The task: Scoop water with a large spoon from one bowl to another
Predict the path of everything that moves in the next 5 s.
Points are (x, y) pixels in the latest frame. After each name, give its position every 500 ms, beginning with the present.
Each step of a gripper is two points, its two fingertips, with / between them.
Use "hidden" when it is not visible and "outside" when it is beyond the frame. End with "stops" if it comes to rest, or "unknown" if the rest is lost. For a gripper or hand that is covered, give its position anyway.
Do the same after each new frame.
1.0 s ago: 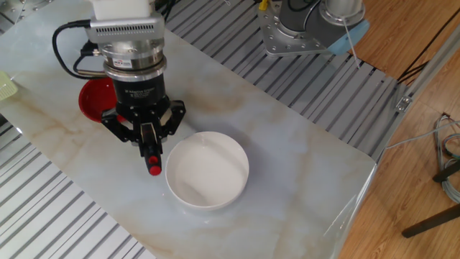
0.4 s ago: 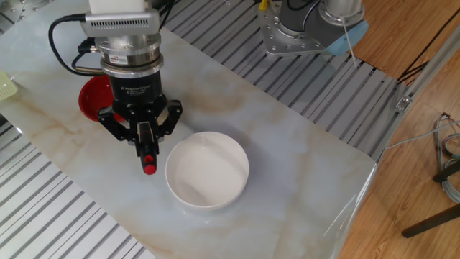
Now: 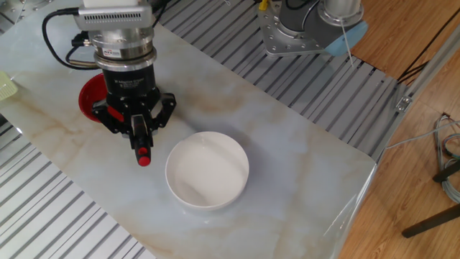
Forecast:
black ladle with red-tipped handle: (138, 123) (134, 117) (128, 117) (123, 117) (121, 116) (123, 117) (125, 119) (126, 118) (127, 115) (127, 112) (128, 111)
gripper: (144, 144)/(143, 144) (138, 137)/(137, 137) (132, 136)/(132, 136) (128, 136)/(127, 136) (125, 135)/(124, 135) (126, 135)/(125, 135) (128, 138)/(128, 138) (131, 137)/(130, 137) (133, 134)/(132, 134) (132, 130)/(131, 130) (132, 128)/(132, 128)

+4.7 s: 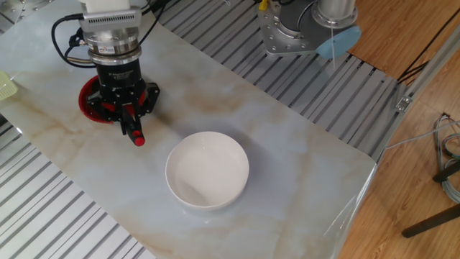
black ladle with red-tipped handle: (127, 111) (128, 110) (129, 110) (129, 111) (129, 112) (127, 115) (121, 117) (115, 117) stops
gripper: (132, 129)/(131, 129) (133, 128)/(132, 128) (137, 129)/(133, 130) (140, 128)/(129, 131) (140, 129)/(128, 132) (140, 131)/(128, 133) (143, 131)/(123, 136) (143, 131)/(123, 136) (145, 129)/(125, 134) (142, 131)/(123, 135) (138, 128)/(125, 131)

